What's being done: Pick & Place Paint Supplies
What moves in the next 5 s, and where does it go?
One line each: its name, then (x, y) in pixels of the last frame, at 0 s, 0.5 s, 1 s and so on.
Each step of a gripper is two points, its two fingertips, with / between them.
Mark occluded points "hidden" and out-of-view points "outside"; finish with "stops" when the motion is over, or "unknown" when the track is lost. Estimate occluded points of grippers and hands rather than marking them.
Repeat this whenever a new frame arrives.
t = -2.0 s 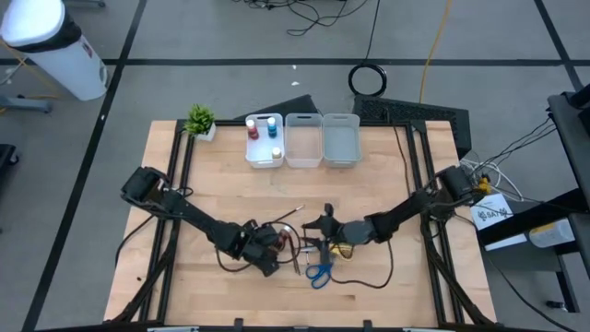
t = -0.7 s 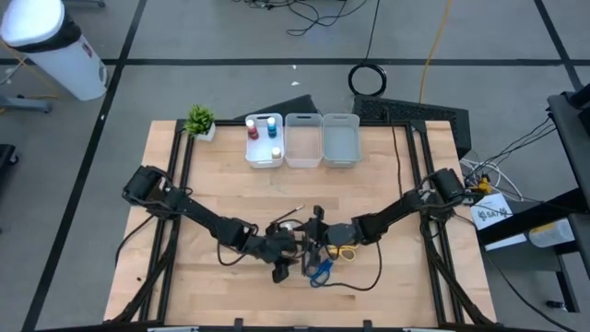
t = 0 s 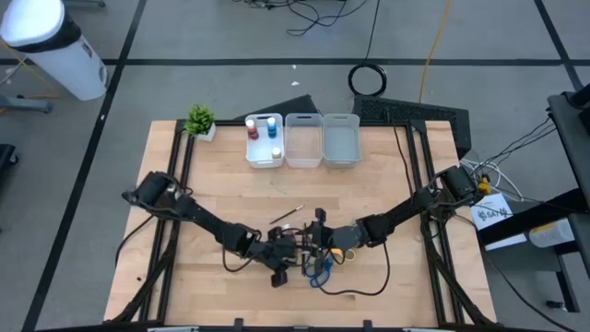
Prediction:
brown paint bottle with white cap: (289, 236) (288, 234) (288, 231) (287, 229) (287, 225) (286, 225) (294, 227) (299, 230) (299, 233) stops
robot's left gripper: (297, 258)/(297, 264) (310, 233)/(312, 240) (306, 242)/(306, 249) (281, 206)/(282, 214) (278, 207)/(278, 215) (277, 207)/(278, 215) (287, 216)/(286, 234) (291, 218)/(288, 240) (297, 220)/(295, 241) (297, 229)/(293, 245) (296, 228)/(294, 241)
robot's right gripper: (294, 245)/(294, 235) (295, 238)/(297, 227) (300, 237)/(302, 225) (292, 246)/(294, 230) (292, 236)/(297, 220) (292, 232)/(294, 226) (302, 238)/(303, 230) (310, 242)/(310, 234) stops

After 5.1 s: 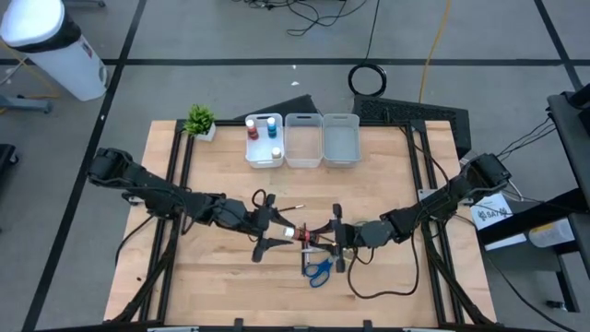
brown paint bottle with white cap: (299, 234) (297, 231) (295, 227) (282, 201) (258, 151) hidden hidden hidden hidden hidden hidden
robot's left gripper: (296, 227)/(293, 243) (296, 227)/(293, 244) (296, 228)/(295, 237) (275, 204)/(276, 213) (248, 144)/(253, 149) (248, 140)/(253, 143) (251, 150)/(256, 154) stops
robot's right gripper: (309, 243)/(309, 234) (309, 243)/(309, 234) (309, 243)/(309, 234) (310, 247)/(310, 230) (307, 238)/(308, 222) stops

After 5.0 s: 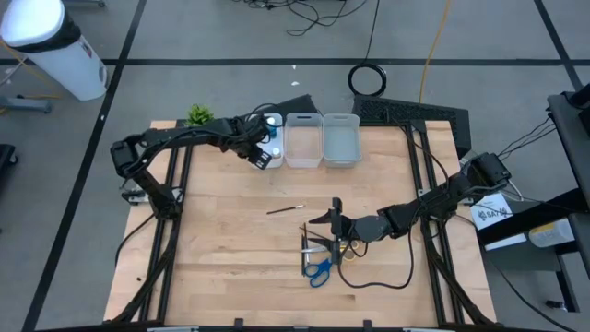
yellow scissors: (335, 249) (335, 249) (335, 249) (335, 249) (335, 249) (335, 249) (335, 249) (335, 249) (334, 250) (331, 247) (324, 228)
robot's left gripper: (251, 151)/(256, 155) (251, 152)/(258, 157) (251, 151)/(259, 158) (249, 150)/(260, 159) (259, 144)/(269, 157) (261, 177)/(264, 195) (254, 193)/(253, 213) stops
robot's right gripper: (308, 238)/(308, 223) (308, 238)/(309, 223) (308, 238)/(309, 223) (308, 238)/(309, 223) (308, 238)/(309, 224) (312, 247)/(312, 232) (329, 254)/(329, 239) (346, 255)/(346, 243) (347, 254)/(347, 244) (345, 251)/(345, 247) (328, 234)/(329, 229)

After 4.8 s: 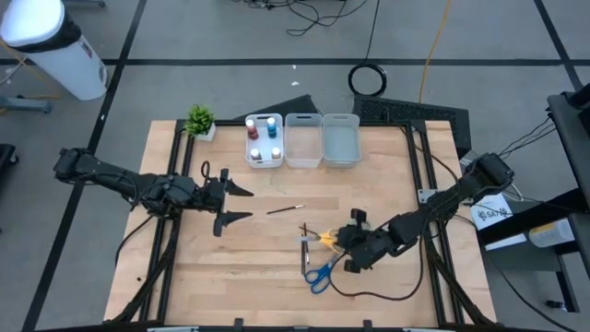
yellow scissors: (327, 240) (325, 195) (336, 148) (343, 140) (341, 143) (341, 145) stops
robot's right gripper: (335, 242)/(336, 238) (323, 202)/(325, 198) (344, 151)/(347, 149) (348, 147)/(351, 145) (344, 150)/(347, 149) (342, 151)/(349, 147) (331, 157)/(337, 152) (326, 223)/(326, 213) (361, 235)/(360, 228) (361, 236)/(360, 230) (366, 231)/(366, 227)

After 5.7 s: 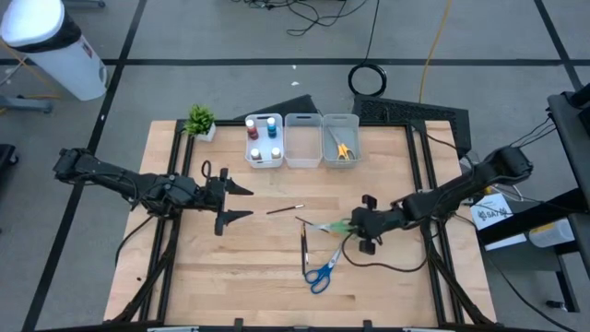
green scissors: (338, 227) (329, 185) (335, 155) (341, 140) (340, 140) (340, 141) (341, 144) stops
blue scissors: (324, 271) (324, 271) (324, 271) (324, 271) (324, 271) (324, 271) (324, 271) (324, 271) (324, 269) (324, 265) (324, 259)
robot's right gripper: (347, 230)/(348, 226) (334, 196)/(336, 193) (344, 148)/(346, 146) (345, 150)/(347, 148) (347, 149)/(350, 147) (347, 151)/(351, 149) (345, 151)/(352, 148) (316, 171)/(317, 165) (321, 270)/(317, 259) (324, 280)/(316, 264) (323, 260)/(321, 245)

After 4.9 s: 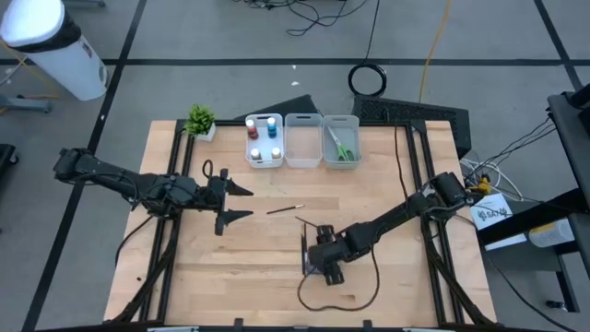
blue scissors: (324, 261) (321, 257) (318, 256) (318, 255) (319, 254) (318, 254) (317, 254) (316, 254) (316, 254) (316, 253) (317, 248)
thin dark paintbrush: (302, 254) (296, 252) (287, 250) (285, 250) (286, 250) (286, 250) (286, 250) (286, 250) hidden hidden hidden
thin brown paintbrush: (304, 255) (298, 254) (290, 254) (289, 254) (290, 254) (290, 254) (290, 254) (290, 254) hidden hidden hidden
black paintbrush with white tip: (306, 244) (302, 240) (298, 239) stops
robot's left gripper: (254, 194)/(254, 212) (254, 194)/(254, 212) (254, 194)/(253, 212) (254, 194)/(254, 212) (254, 194)/(254, 212) (266, 201)/(266, 219) (275, 207)/(275, 225) (282, 225)/(281, 243) (303, 247)/(298, 264) (308, 246)/(303, 262) (306, 233)/(302, 249)
robot's right gripper: (323, 263)/(320, 248) (332, 251)/(332, 240) (331, 250)/(331, 244) (320, 248)/(320, 247) (312, 249)/(312, 249) (339, 264)/(339, 264) (344, 260)/(344, 260) (350, 256)/(350, 256) stops

